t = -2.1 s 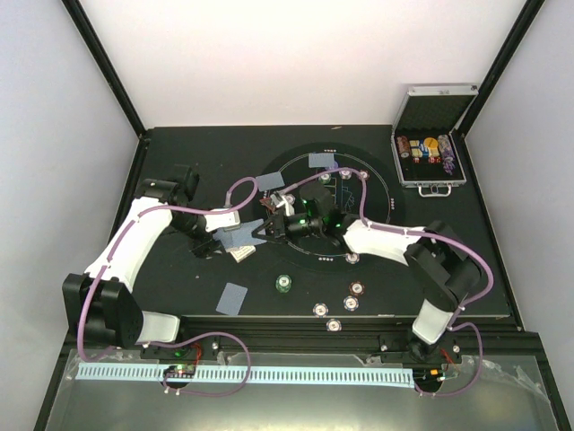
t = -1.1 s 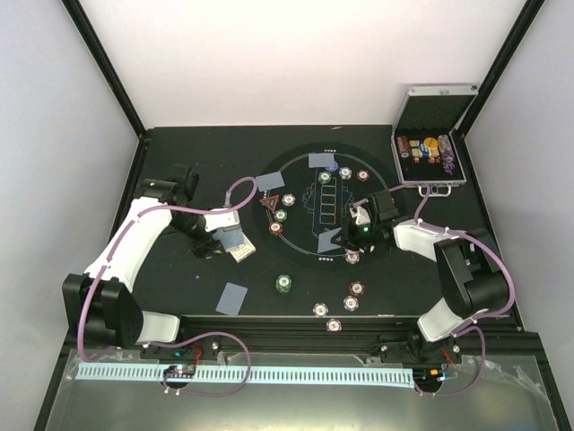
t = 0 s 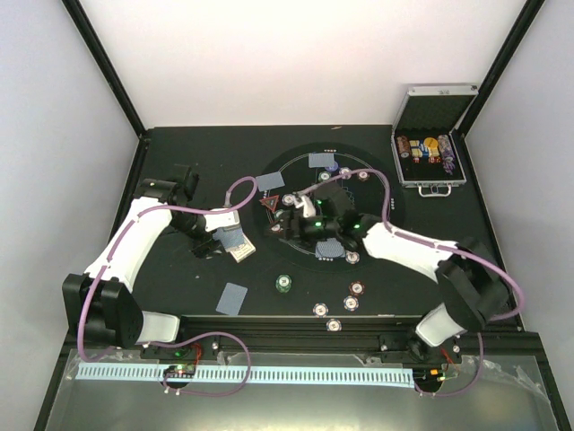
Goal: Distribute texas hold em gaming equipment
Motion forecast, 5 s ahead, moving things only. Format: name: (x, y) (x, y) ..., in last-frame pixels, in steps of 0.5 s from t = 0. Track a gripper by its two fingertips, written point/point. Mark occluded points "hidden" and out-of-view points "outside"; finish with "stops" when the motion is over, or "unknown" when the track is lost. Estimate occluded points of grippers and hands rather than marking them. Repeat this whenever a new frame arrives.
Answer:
blue-backed playing card: (230, 236) (231, 236) (232, 236) (242, 231) (256, 213) (267, 185) stops
right gripper: (266, 226)/(268, 235) (230, 232)/(236, 243) (227, 235)/(236, 246) (240, 229)/(243, 235) (256, 212)/(256, 215) (267, 183)/(268, 186) (267, 179)/(270, 182) (268, 184)/(276, 191) (243, 226)/(251, 235) (234, 241)/(243, 251) (235, 241)/(243, 251)

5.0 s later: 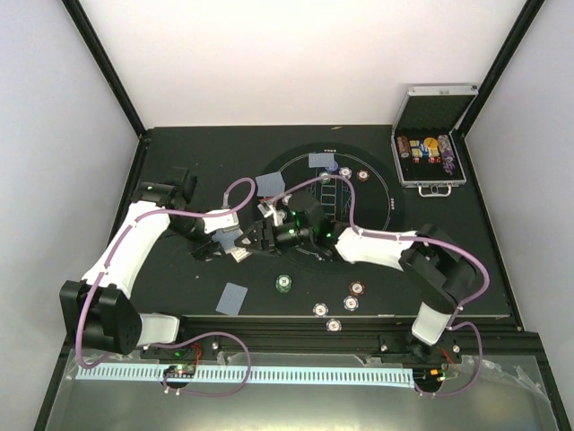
blue-backed playing card: (229, 237) (229, 238) (232, 237) (246, 231) (269, 206) (288, 185) (281, 210) (271, 222) (257, 226) (250, 226) (248, 225)
blue-backed playing card: hidden hidden hidden (239, 234) (256, 212) (274, 190) (263, 217) (251, 230) (239, 234) stops
right gripper: (235, 241)/(243, 251) (230, 239)/(239, 250) (229, 236)/(237, 247) (243, 230)/(246, 236) (268, 206)/(268, 209) (287, 184)/(288, 187) (279, 210)/(279, 212) (267, 222)/(267, 225) (254, 226)/(254, 228) (246, 226)/(246, 229) (245, 225)/(245, 228)

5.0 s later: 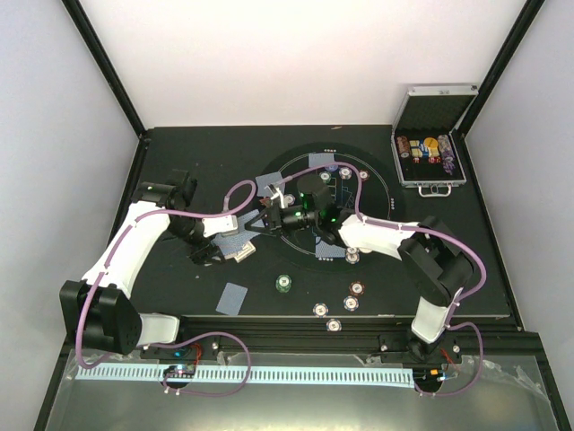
blue-backed playing card: (248, 224) (248, 224) (244, 225) (242, 232) (247, 233) (248, 233) (248, 232) (249, 230) (258, 224) (294, 182) (316, 151)
right gripper: (245, 225)/(245, 228) (245, 224)/(245, 226) (240, 225)/(240, 228) (239, 228)/(239, 234) (248, 231)/(248, 234) (254, 241)/(254, 245) (255, 243)/(255, 246) (256, 242)/(256, 245) (265, 236)/(265, 239) (300, 192)/(300, 195) (319, 156)/(320, 159)

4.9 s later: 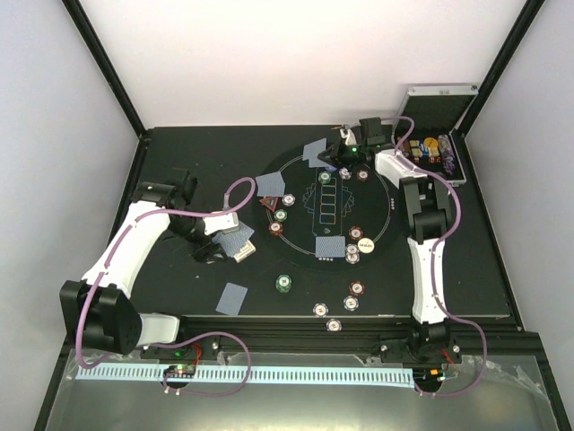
blue-backed playing card: (236, 238) (236, 238) (236, 238) (236, 238) (238, 237) (258, 235) (286, 240) (320, 250) (328, 254) stops
right gripper: (318, 155)/(319, 158) (321, 157)/(328, 164) (284, 198)/(288, 206) (249, 222)/(253, 231) (251, 229)/(253, 232) (272, 226)/(273, 229) (300, 232)/(301, 234) (333, 243)/(334, 246) (315, 230)/(319, 237) (254, 234)/(261, 243) (228, 240)/(238, 250)

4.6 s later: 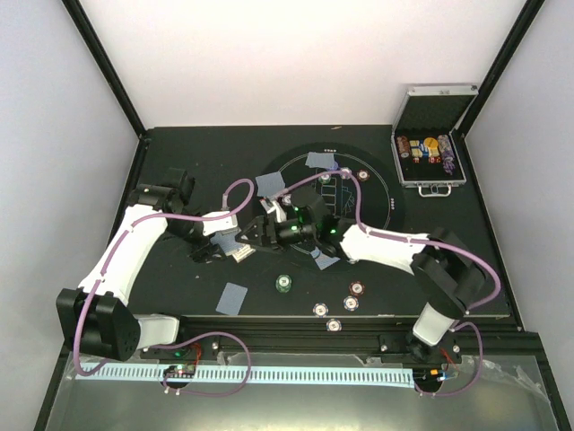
blue-backed two of spades card: (228, 239) (228, 239) (230, 237) (233, 236) (235, 235) (240, 232) (240, 232) hidden hidden hidden hidden
right gripper: (235, 237)/(244, 247) (225, 241)/(235, 251) (234, 237)/(240, 247) (240, 235)/(241, 238) (244, 233)/(245, 236) (249, 229)/(249, 231) (244, 233)/(245, 236) (269, 220)/(270, 223) (308, 198)/(310, 201) (315, 213)/(317, 214) (311, 217)/(314, 221)

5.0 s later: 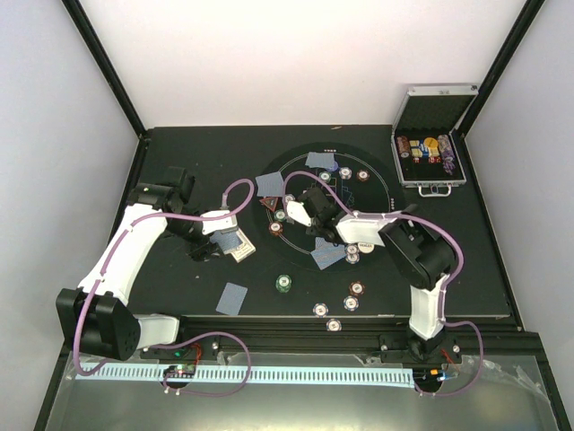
right gripper: (310, 217)/(314, 221) (307, 196)/(317, 204) (327, 162)/(330, 175) (278, 207)/(282, 220) (234, 237)/(244, 247) (222, 239)/(233, 250) (222, 240)/(232, 250) (230, 235)/(238, 243) (224, 238)/(235, 247) (225, 239)/(234, 248) (234, 236)/(240, 243)

